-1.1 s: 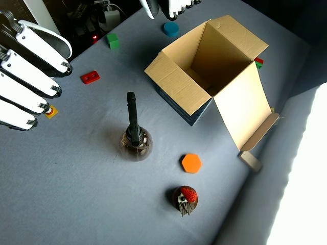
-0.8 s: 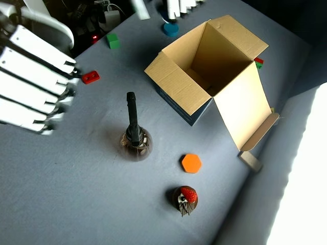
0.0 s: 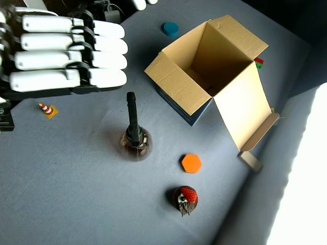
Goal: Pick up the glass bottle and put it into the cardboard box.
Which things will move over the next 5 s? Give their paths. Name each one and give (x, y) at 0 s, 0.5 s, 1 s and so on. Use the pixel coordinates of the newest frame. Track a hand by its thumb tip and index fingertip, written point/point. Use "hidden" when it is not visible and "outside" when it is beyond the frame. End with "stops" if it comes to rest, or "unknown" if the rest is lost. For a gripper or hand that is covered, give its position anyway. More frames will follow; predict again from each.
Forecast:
glass spray bottle with black nozzle: (135, 134) (135, 134) (135, 134) (135, 134) (135, 134) (135, 134) (135, 134) (136, 134) (135, 133) (138, 125) (160, 94)
left robot hand: (65, 22)/(124, 32) (89, 70)/(152, 74) (111, 108)/(171, 109) (127, 117)/(178, 115) (132, 125)/(182, 123) (132, 131)/(182, 129) (132, 133)/(183, 131) (131, 131)/(167, 129) (128, 129)/(162, 127) (129, 120)/(165, 117) (148, 81)/(185, 77)
right robot hand: (95, 0)/(141, 9) (80, 10)/(134, 30) (83, 37)/(132, 57) (89, 48)/(135, 67) (97, 54)/(142, 72) (101, 58)/(145, 75) (101, 59)/(144, 76) (99, 58)/(142, 76) stops

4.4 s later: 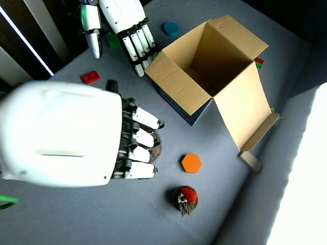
glass spray bottle with black nozzle: (134, 132) (155, 101) (177, 70) (197, 44) (209, 38) (209, 46) (208, 50) (208, 52) stops
left robot hand: (126, 128)/(161, 125) (145, 88)/(181, 85) (164, 49)/(200, 45) (183, 17)/(219, 13) (205, 16)/(238, 11) (205, 26)/(232, 19) (197, 25)/(227, 19) (189, 22)/(223, 15) (180, 19)/(219, 12) (155, 31)/(185, 33) (126, 48)/(144, 59)
right robot hand: (98, 58)/(142, 76) (100, 59)/(142, 75) (102, 60)/(143, 73) (104, 62)/(144, 72) (109, 65)/(146, 69) (110, 66)/(147, 68) (109, 64)/(146, 65) (107, 61)/(144, 62) (106, 57)/(143, 58) (106, 44)/(141, 45) (106, 27)/(139, 29)

